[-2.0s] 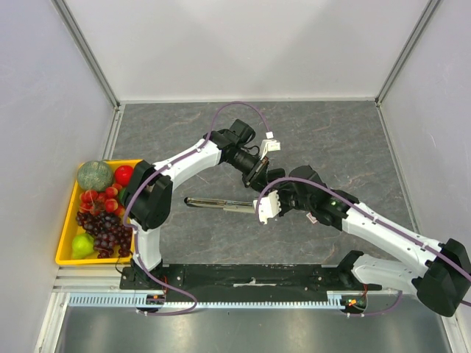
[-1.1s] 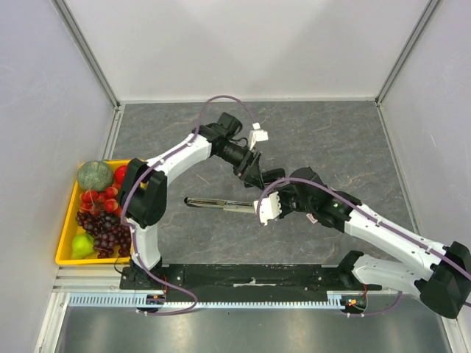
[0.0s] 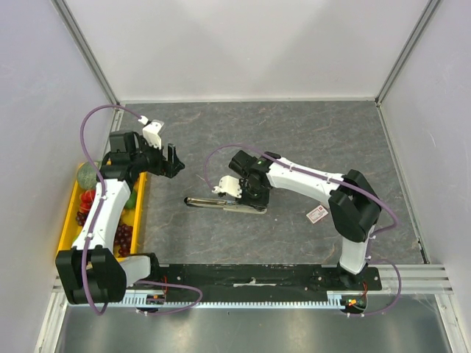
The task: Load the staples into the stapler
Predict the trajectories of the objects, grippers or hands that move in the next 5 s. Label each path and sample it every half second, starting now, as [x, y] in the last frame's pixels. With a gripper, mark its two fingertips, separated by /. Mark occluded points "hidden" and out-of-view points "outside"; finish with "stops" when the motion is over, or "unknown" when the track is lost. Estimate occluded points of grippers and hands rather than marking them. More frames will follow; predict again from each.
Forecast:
robot's right gripper: [259, 209]/[259, 207] [259, 204]/[259, 202] [259, 206]/[259, 204] [257, 203]/[257, 201] [258, 201]/[258, 199] [258, 203]/[258, 201] [258, 204]/[258, 202] [257, 203]/[257, 201] [254, 203]/[254, 200] stops

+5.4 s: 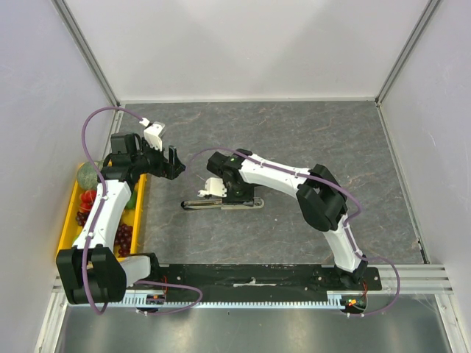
beige and metal stapler: [222, 204] [223, 204] [223, 204] [223, 204] [223, 204] [223, 207] [223, 212] stops
silver staple strip: hidden hidden [246, 200] [246, 201] [246, 201] [245, 206] [244, 214] hidden [241, 221] hidden hidden
robot's left gripper: [168, 161]/[185, 167] [168, 161]/[185, 167] [168, 161]/[185, 167] [168, 161]/[185, 167] [168, 161]/[185, 167] [168, 161]/[185, 167] [169, 162]/[186, 168] [171, 163]/[187, 169] [178, 167]/[192, 175] [190, 178]/[202, 189] [188, 186]/[201, 197]
robot's right gripper: [251, 205]/[251, 197] [255, 193]/[255, 184] [257, 194]/[257, 185] [252, 191]/[253, 183] [249, 193]/[249, 187] [248, 202]/[247, 196] [253, 215]/[252, 210] [246, 231]/[244, 226] [250, 210]/[242, 200] [248, 219]/[237, 212] [243, 225]/[232, 218]

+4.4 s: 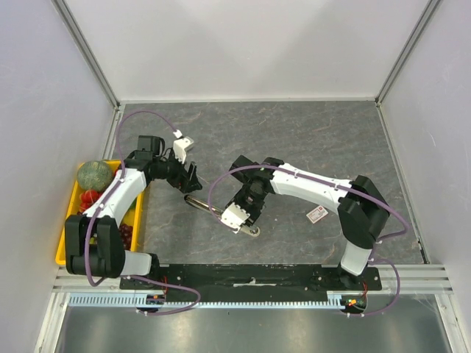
robot's left gripper: [188, 176]/[201, 186] [188, 186]/[200, 197] stops
robot's right gripper: [248, 217]/[238, 209] [243, 224]/[231, 217] [245, 225]/[233, 218] [244, 224]/[233, 219] [243, 224]/[233, 219] [243, 224]/[234, 219] [242, 224]/[236, 220] [242, 224]/[233, 219] [243, 223]/[233, 219] stops

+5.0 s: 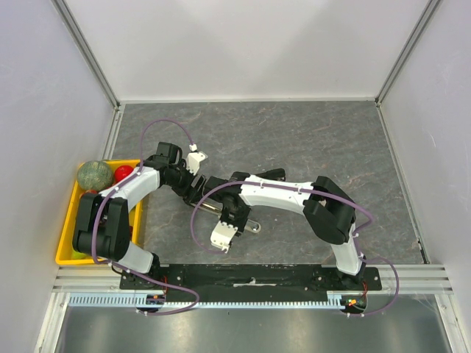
robot's right gripper: [242, 219]/[235, 217] [242, 216]/[236, 214] [239, 214]/[231, 210] [234, 210]/[227, 206] [241, 212]/[231, 207] [238, 212]/[228, 207] stops

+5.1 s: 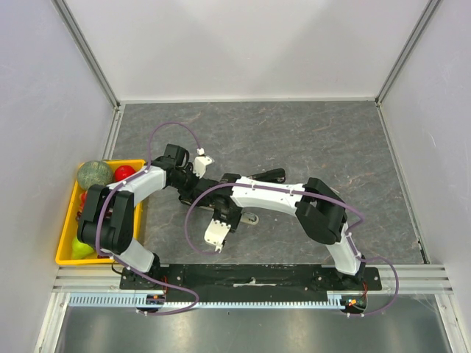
robot's right gripper: [238, 212]/[229, 208] [241, 212]/[231, 209] [242, 211]/[231, 209] [247, 211]/[235, 209] [245, 210]/[233, 208] [244, 211]/[233, 209] [243, 211]/[236, 209] [242, 210]/[236, 209] [245, 210]/[239, 209] [236, 207]/[231, 206] [231, 208]/[225, 206]

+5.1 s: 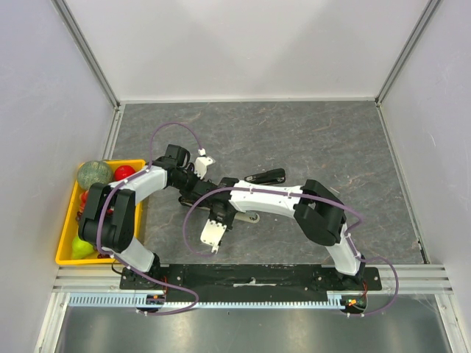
robot's right gripper: [231, 208]/[225, 206] [236, 209]/[231, 207] [244, 210]/[239, 208] [247, 209]/[242, 206] [246, 191]/[242, 184] [270, 170]/[270, 165] [265, 196]/[264, 192] [262, 208]/[262, 205] [258, 208]/[259, 205] [257, 211]/[259, 208] [258, 212]/[258, 209]

